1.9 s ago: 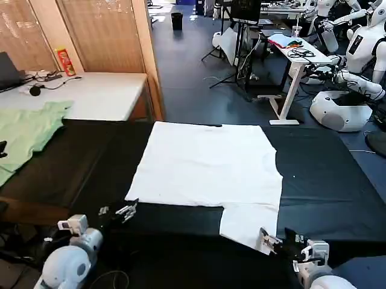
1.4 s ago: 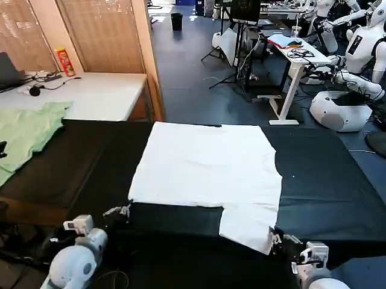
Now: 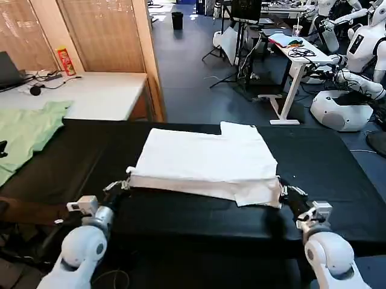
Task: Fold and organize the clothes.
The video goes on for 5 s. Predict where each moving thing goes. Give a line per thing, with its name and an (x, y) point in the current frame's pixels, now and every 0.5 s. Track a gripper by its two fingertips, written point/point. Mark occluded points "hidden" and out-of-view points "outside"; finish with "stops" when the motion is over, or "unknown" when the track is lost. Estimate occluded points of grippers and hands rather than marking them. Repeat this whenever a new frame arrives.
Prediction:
white T-shirt with logo: (209, 164) (209, 164) (209, 164) (209, 164) (207, 167) (202, 178) (200, 184) stops
robot's left gripper: (132, 172)/(132, 172) (128, 167)/(146, 166) (127, 171)/(145, 169) (131, 179)/(135, 179) (129, 183)/(129, 183) (120, 199)/(120, 199) (106, 211)/(128, 212) (106, 186)/(128, 185) (128, 141)/(146, 140) (136, 139)/(152, 138) (140, 146)/(152, 145)
robot's right gripper: (275, 172)/(275, 172) (261, 171)/(279, 170) (267, 187)/(286, 185) (268, 198)/(283, 197) (278, 203)/(278, 203) (282, 216)/(282, 216) (271, 225)/(293, 223) (272, 164)/(294, 161) (255, 137)/(273, 136) (248, 135)/(264, 135) (244, 142)/(260, 142)

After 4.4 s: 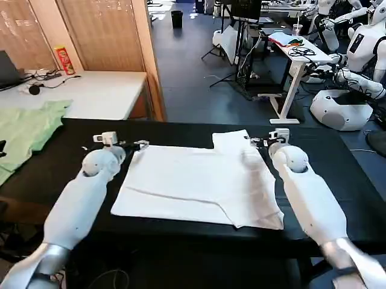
white T-shirt with logo: (200, 184) (201, 184) (201, 184) (201, 184) (200, 185) (198, 194) (197, 198) stops
robot's left gripper: (136, 139)/(152, 138) (139, 145)/(152, 144) (145, 147)/(152, 146) (147, 146)/(150, 146) (137, 145)/(141, 145) (127, 161)/(130, 162) (126, 184)/(130, 185) (112, 191)/(132, 195) (117, 170)/(136, 169) (127, 172)/(137, 171) (128, 170)/(130, 170)
robot's right gripper: (249, 135)/(266, 134) (245, 141)/(261, 141) (251, 144)/(252, 144) (252, 138)/(253, 138) (263, 141)/(264, 141) (265, 176)/(266, 176) (264, 198)/(265, 197) (261, 198)/(282, 194) (266, 174)/(285, 173) (264, 169)/(269, 169) (269, 169)/(269, 169)

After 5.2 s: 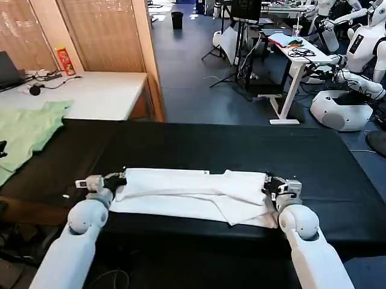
white T-shirt with logo: (195, 196) (195, 196) (195, 196) (195, 196) (195, 196) (157, 190) (160, 190) (171, 191) (177, 191) (180, 191) (180, 191)
robot's left gripper: (119, 168)/(136, 166) (105, 158)/(123, 157) (109, 170)/(127, 167) (120, 187)/(135, 186) (129, 189)/(129, 189) (95, 177)/(95, 177) (109, 173)/(109, 173) (177, 178)/(177, 178) (202, 176)/(206, 177) (204, 180)/(223, 181) (142, 167)/(163, 169)
robot's right gripper: (266, 169)/(268, 169) (258, 167)/(278, 165) (255, 172)/(276, 170) (256, 172)/(276, 170) (256, 171)/(276, 169) (254, 172)/(275, 170) (257, 175)/(278, 174) (259, 178)/(280, 176) (256, 179)/(276, 178) (243, 176)/(263, 173) (221, 184)/(239, 178)

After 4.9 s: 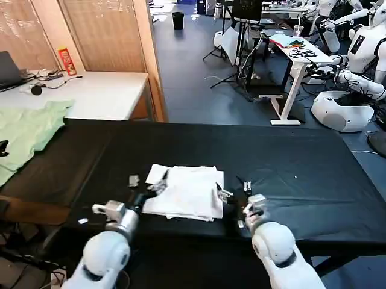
white T-shirt with logo: (180, 191) (180, 191) (180, 191) (176, 190) (109, 178) (87, 170) (137, 185) (147, 188) (147, 188) (170, 185) (193, 182)
robot's left gripper: (153, 166)/(174, 169) (132, 173)/(150, 172) (149, 181)/(150, 181) (147, 179)/(147, 179) (89, 158)/(89, 158) (109, 152)/(109, 152) (175, 175)/(195, 182) (155, 162)/(177, 169) (132, 168)/(155, 173) (124, 172)/(147, 176) (125, 184)/(148, 186)
robot's right gripper: (218, 181)/(236, 175) (220, 173)/(240, 170) (230, 168)/(250, 165) (238, 167)/(259, 165) (241, 170)/(263, 167) (242, 176)/(263, 173) (228, 184)/(247, 181) (189, 189)/(206, 187) (183, 188)/(183, 188) (221, 176)/(238, 173) (246, 178)/(268, 172)

